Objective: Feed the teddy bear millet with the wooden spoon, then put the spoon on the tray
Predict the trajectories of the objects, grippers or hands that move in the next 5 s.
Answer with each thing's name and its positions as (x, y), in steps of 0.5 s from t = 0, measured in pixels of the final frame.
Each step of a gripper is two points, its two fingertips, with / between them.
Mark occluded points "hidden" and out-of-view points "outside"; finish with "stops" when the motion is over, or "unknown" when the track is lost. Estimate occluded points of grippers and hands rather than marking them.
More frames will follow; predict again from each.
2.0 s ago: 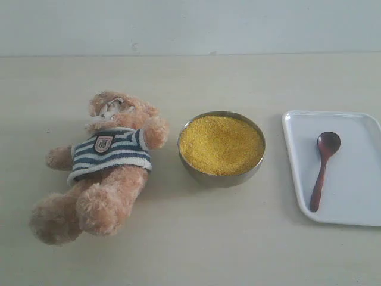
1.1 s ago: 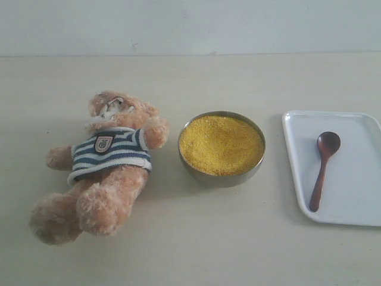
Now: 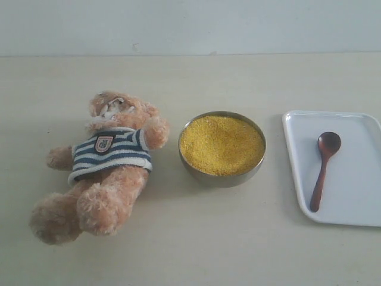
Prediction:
robot's right gripper: outside outside outside outside outside (327, 162)/(345, 164) (300, 168)/(332, 172) (302, 169)/(333, 174) (307, 169)/(332, 173) (307, 169)/(332, 173) (307, 176)/(332, 180)

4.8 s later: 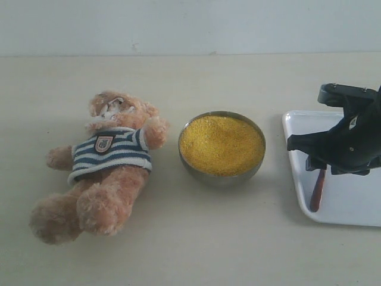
dark wooden spoon: (324, 165) (324, 165) (330, 168) (336, 171) (341, 171) (341, 170) (341, 170) (340, 170) (341, 170) (339, 151) (316, 133)
robot's right gripper: (307, 169)/(333, 173) (306, 176)/(331, 181) (317, 181)/(330, 182) (333, 188)/(346, 186) (344, 190)/(357, 187) (342, 191)/(356, 188) (340, 193)/(353, 191) (340, 194)/(352, 192) (345, 195)/(353, 194) (366, 168)/(374, 166) (329, 155)/(336, 150)

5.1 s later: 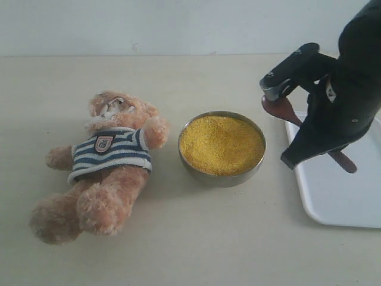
dark wooden spoon: (305, 130) (296, 133) (293, 139) (262, 131) (256, 129) (265, 132) (271, 135) (266, 143) (266, 146) (261, 149) (260, 152)
robot's right gripper: (318, 151)/(324, 145) (311, 150)/(316, 142) (316, 153)/(319, 144) (290, 134)/(291, 126) (281, 132)/(282, 124) (296, 138)/(297, 130) (302, 145)/(303, 137) (296, 154)/(297, 146) (296, 161)/(297, 152) (294, 164)/(295, 155) (288, 169)/(289, 160)

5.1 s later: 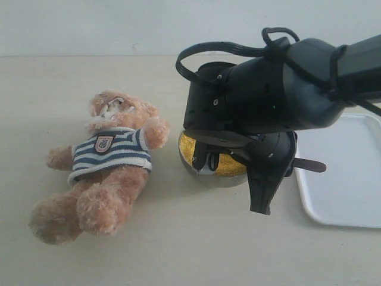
dark wooden spoon: (260, 153) (260, 155) (243, 150) (247, 143) (251, 136) (255, 126) (256, 114) (254, 116) (253, 117) stops
robot's right gripper: (288, 170)/(289, 161) (288, 172)/(289, 163) (271, 165)/(273, 157) (276, 167)/(279, 159) (277, 169)/(281, 162) (275, 138)/(280, 132) (272, 134)/(277, 128) (271, 135)/(276, 129) (270, 137)/(275, 130) stops

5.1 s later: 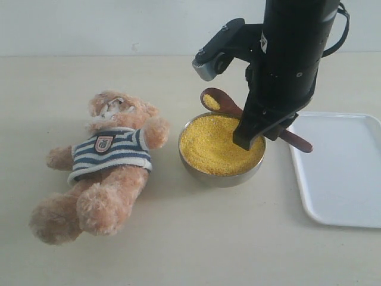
teddy bear in striped sweater: (102, 167) (102, 167) (102, 167) (102, 167) (102, 167) (102, 167) (103, 167) (112, 166) (114, 164) (99, 167) (85, 170)
robot's left gripper: outside outside (18, 147)/(36, 142) (35, 139)/(65, 123) (63, 164)/(88, 145) (56, 164)/(90, 142) (77, 177)/(112, 158) (97, 184)/(129, 167) (116, 178)/(123, 173) (100, 170)/(108, 167) (86, 171)/(95, 169)

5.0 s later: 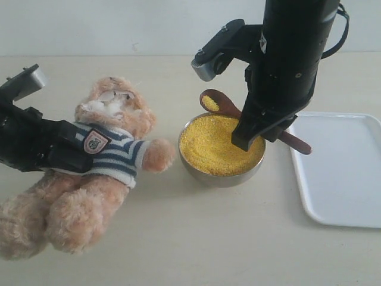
dark wooden spoon: (251, 119) (251, 119) (251, 120) (250, 120) (247, 123) (242, 126) (227, 128) (210, 129) (202, 126) (196, 121) (192, 118)
teddy bear in striped sweater: (85, 170) (86, 180) (86, 181) (86, 181) (87, 183) (87, 186) (93, 189) (100, 193) (102, 194) stops
robot's left gripper: (86, 171)/(95, 169) (87, 181)/(96, 179) (87, 182)/(96, 180) (87, 182)/(96, 180) (87, 182)/(96, 180) (88, 186)/(97, 184) (102, 189)/(110, 187) (107, 191)/(116, 190) (108, 194)/(116, 192) (109, 193)/(117, 191) (110, 190)/(119, 188)
robot's right gripper: (267, 139)/(272, 133) (267, 139)/(272, 133) (267, 139)/(272, 133) (267, 140)/(272, 133) (267, 140)/(272, 133) (261, 144)/(266, 138) (245, 151)/(250, 145) (226, 151)/(232, 145) (198, 137)/(204, 131) (209, 140)/(214, 133) (206, 137)/(210, 129)

